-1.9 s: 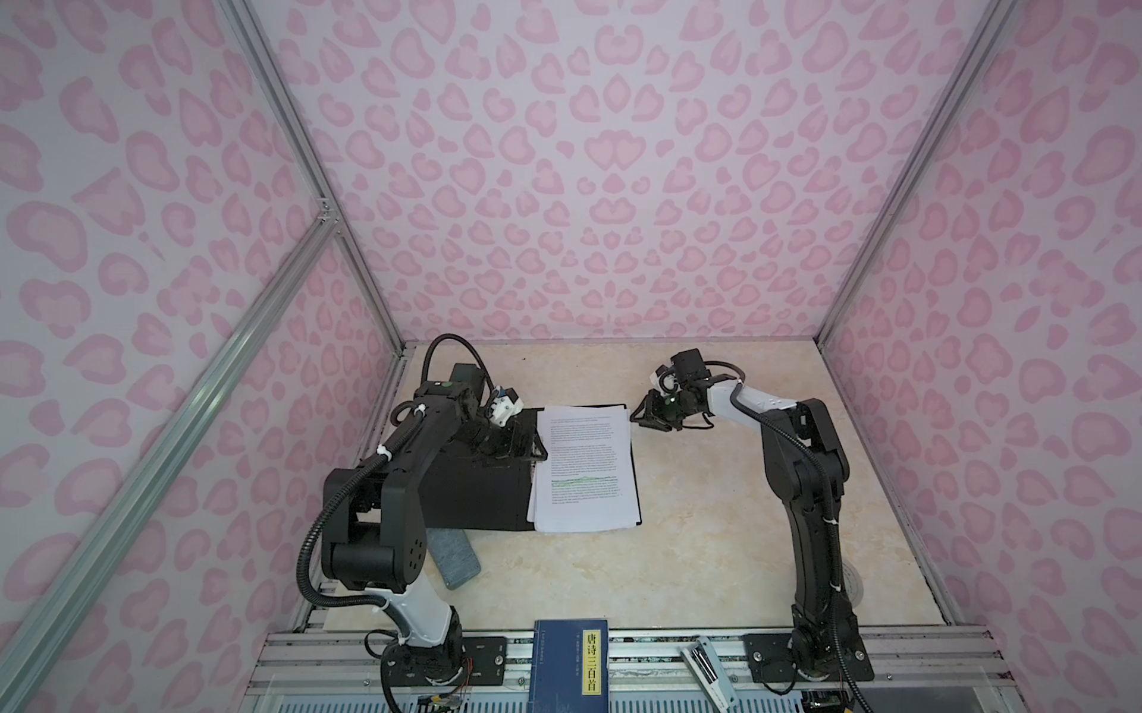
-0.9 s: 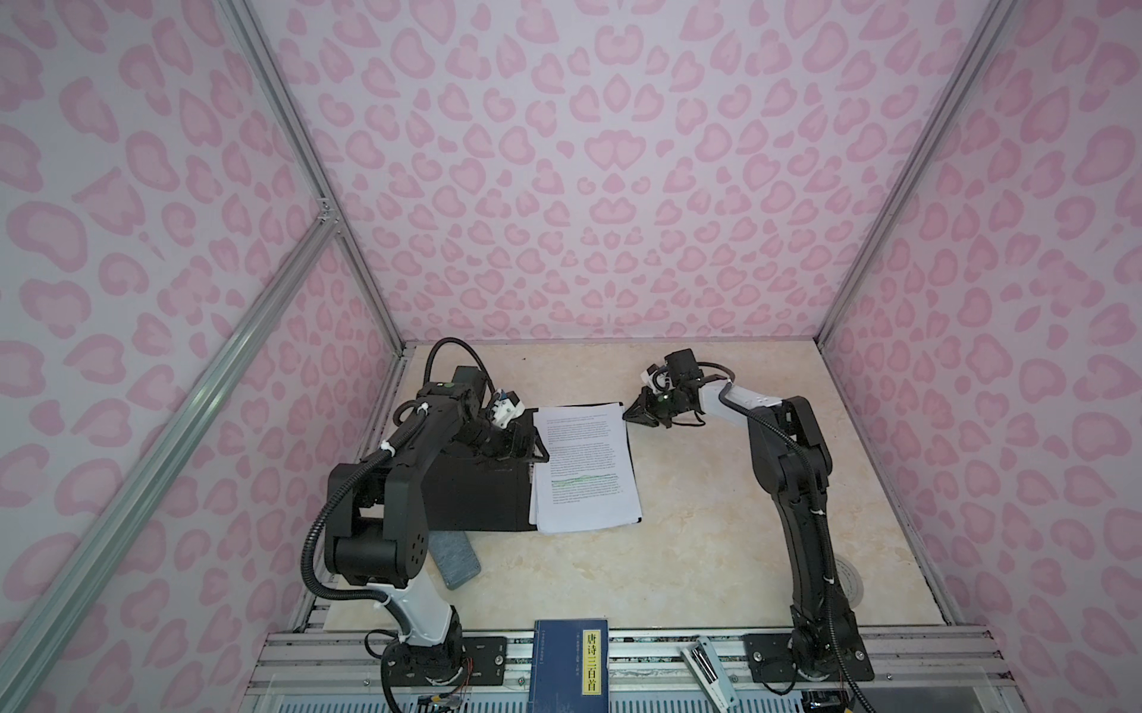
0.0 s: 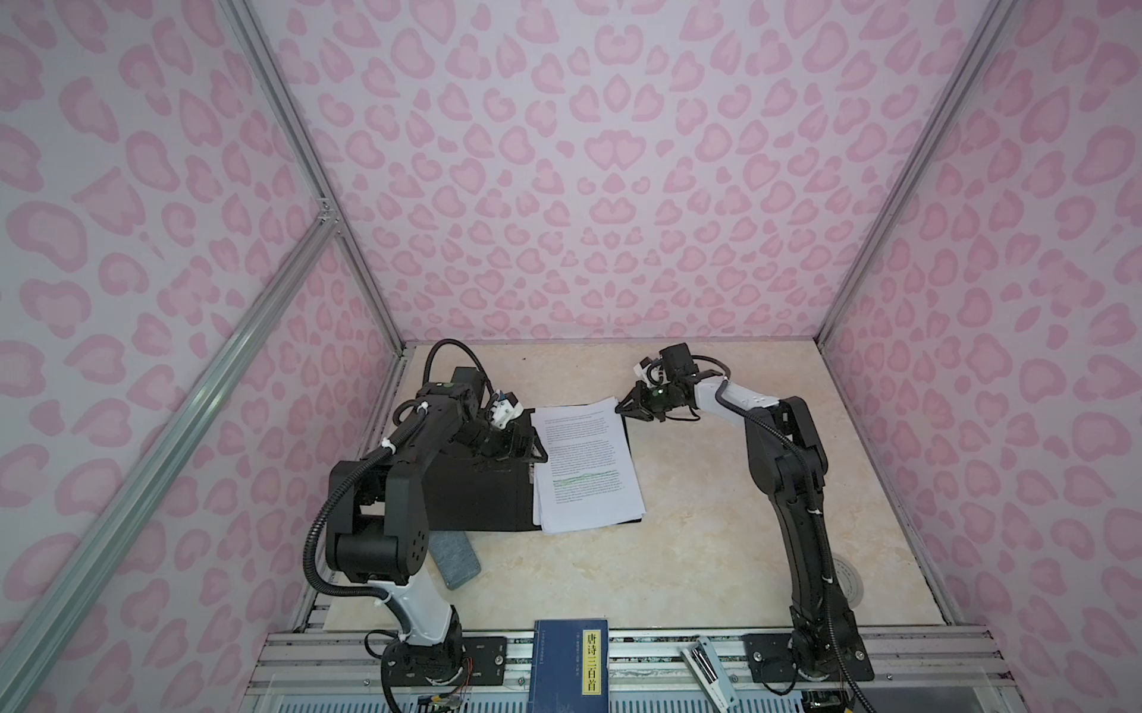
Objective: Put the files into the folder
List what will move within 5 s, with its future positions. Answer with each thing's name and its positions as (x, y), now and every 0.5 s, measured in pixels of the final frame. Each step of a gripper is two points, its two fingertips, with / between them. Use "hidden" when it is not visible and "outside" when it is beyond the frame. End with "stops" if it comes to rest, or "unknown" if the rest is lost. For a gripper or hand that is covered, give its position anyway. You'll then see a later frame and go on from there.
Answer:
robot's right gripper: (615, 410)/(619, 412) (620, 405)/(627, 408) (634, 468)/(642, 471) (640, 492)/(648, 495) (637, 498)/(642, 501) (636, 501)/(638, 502) (635, 505)/(636, 505) (632, 500)/(632, 501) (632, 507)/(638, 510) stops

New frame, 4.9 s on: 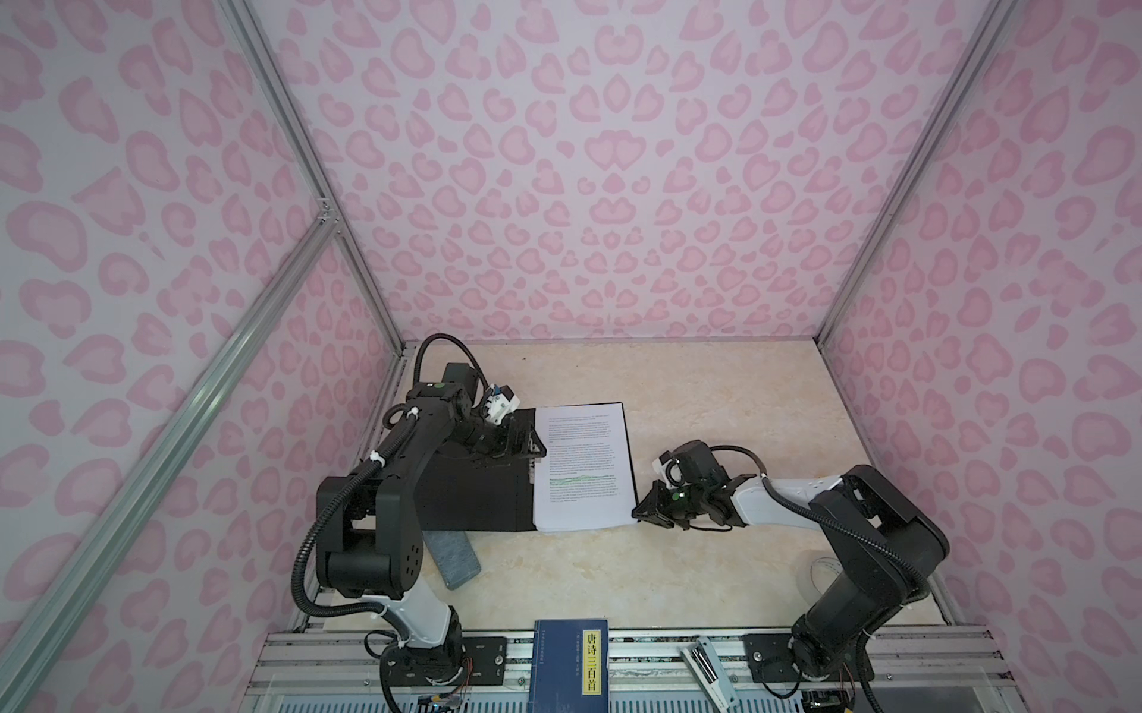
robot's left gripper: (510, 462)/(544, 453) (510, 461)/(544, 453) (504, 448)/(539, 442) (451, 443)/(490, 433) (447, 453)/(485, 441) (448, 453)/(486, 440) (449, 453)/(486, 441) (439, 445)/(479, 435) (385, 459)/(429, 441) (386, 478)/(427, 459) (408, 491)/(436, 477)
robot's right gripper: (633, 514)/(635, 515) (630, 514)/(632, 515) (632, 494)/(640, 498) (639, 426)/(647, 429) (623, 414)/(630, 417) (618, 407)/(624, 411) (613, 404)/(619, 408) (620, 396)/(627, 400) (633, 416)/(640, 418) (638, 440)/(645, 442) (638, 441)/(645, 442)

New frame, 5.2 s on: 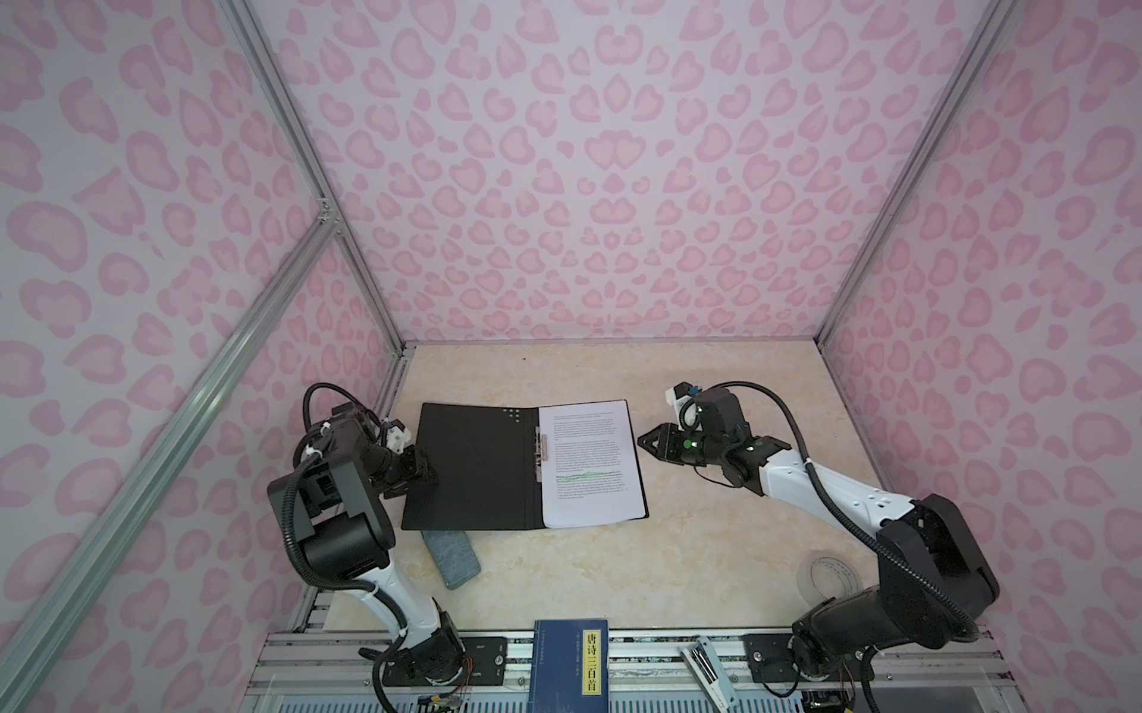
black folder: (525, 465) (557, 456) (571, 453) (577, 453) stops
white printed paper sheets: (591, 463) (617, 455) (631, 451) (638, 450) stops
robot's left gripper: (417, 489)/(438, 479) (450, 477)/(464, 471) (466, 469)/(480, 464) (475, 471)/(494, 465) (466, 462)/(497, 454) (444, 407)/(485, 404) (518, 384)/(554, 383) (563, 391)/(594, 388) (585, 407)/(612, 401) (590, 415)/(615, 408) (595, 419)/(618, 411)
robot's right gripper: (638, 441)/(645, 443) (637, 443)/(644, 445) (635, 435)/(642, 437) (632, 430)/(639, 431) (637, 429)/(644, 431) (653, 419)/(663, 420) (700, 414)/(707, 421) (670, 411)/(682, 414) (660, 415)/(672, 417) stops

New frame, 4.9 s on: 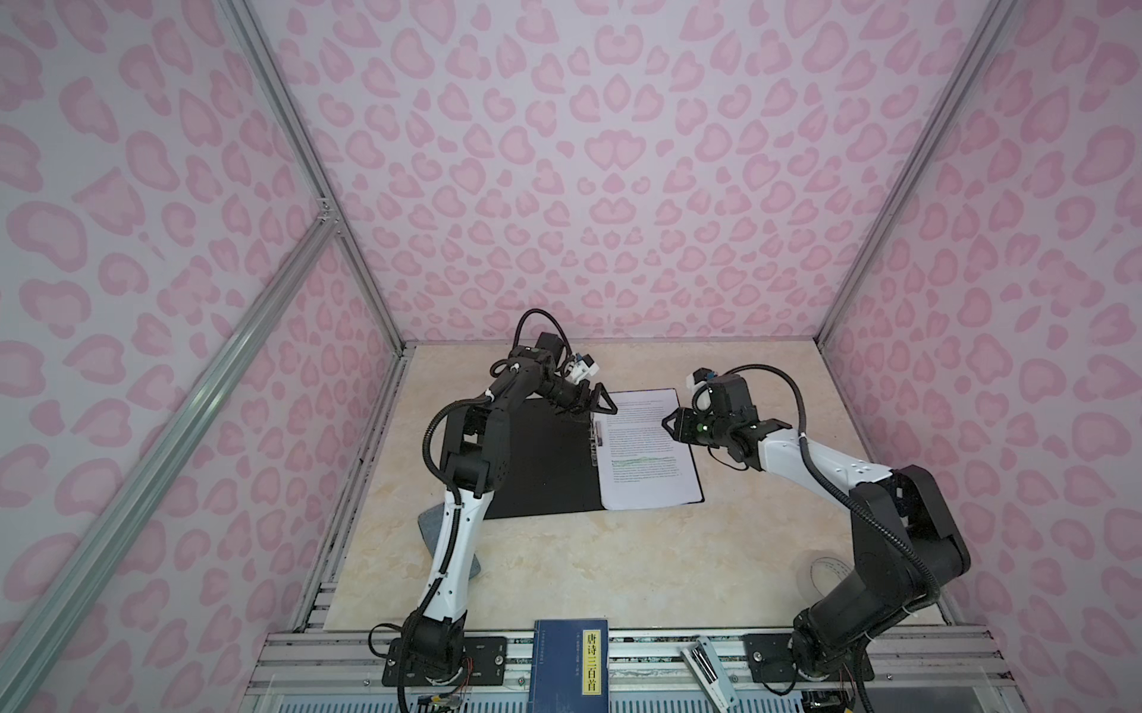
robot's left gripper: (594, 419)/(617, 411) (599, 424)/(620, 416) (586, 420)/(610, 419) (518, 421)/(554, 426) (502, 438)/(542, 444) (500, 446)/(538, 445) (492, 441)/(530, 446) stops
robot's right gripper: (662, 422)/(674, 424) (661, 419)/(672, 421) (659, 417)/(672, 418) (629, 425)/(644, 416) (638, 432)/(676, 412) (592, 415)/(613, 406) (571, 429)/(585, 424) (584, 442)/(592, 439) stops

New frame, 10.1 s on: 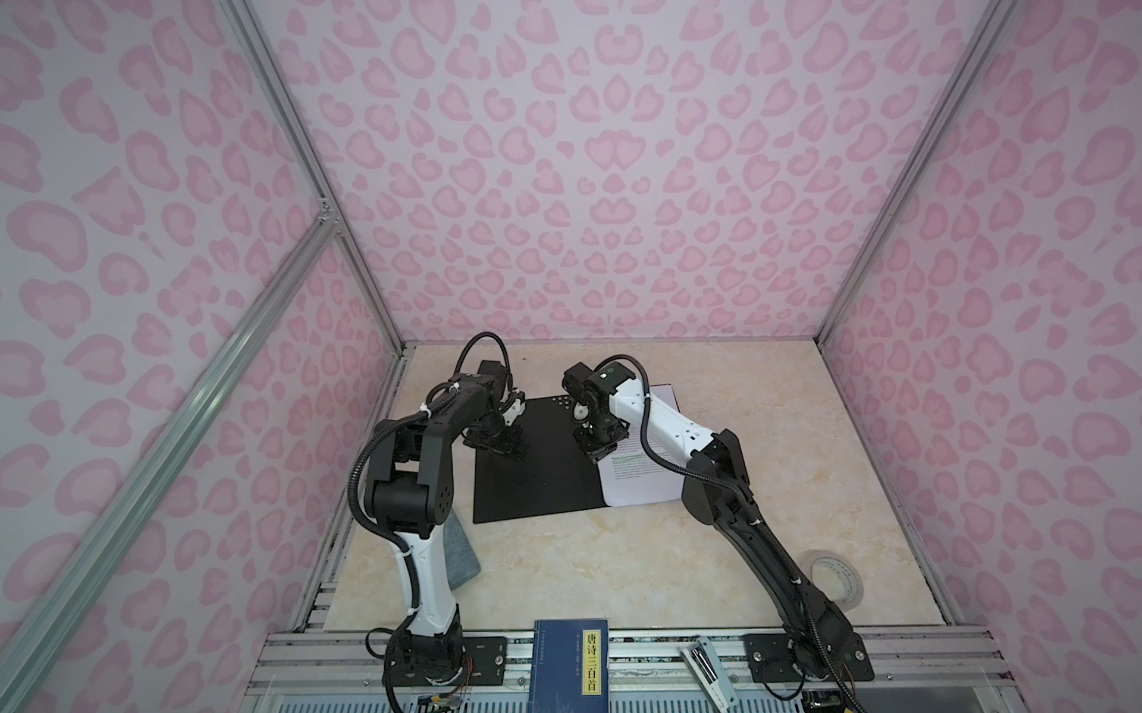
robot's left gripper: (488, 449)/(523, 460) (488, 449)/(523, 461) (486, 437)/(524, 449) (464, 436)/(503, 437) (464, 456)/(502, 452) (462, 463)/(501, 457) (463, 462)/(501, 456) (473, 461)/(510, 454) (483, 460)/(519, 453) stops
robot's right gripper: (598, 458)/(598, 457) (598, 458)/(599, 458) (592, 446)/(593, 446) (622, 410)/(639, 407) (687, 424)/(704, 427) (685, 424)/(700, 428) (682, 427)/(697, 431) (678, 431)/(693, 434) (679, 439)/(695, 442) (687, 452)/(703, 455) (688, 453)/(704, 455)

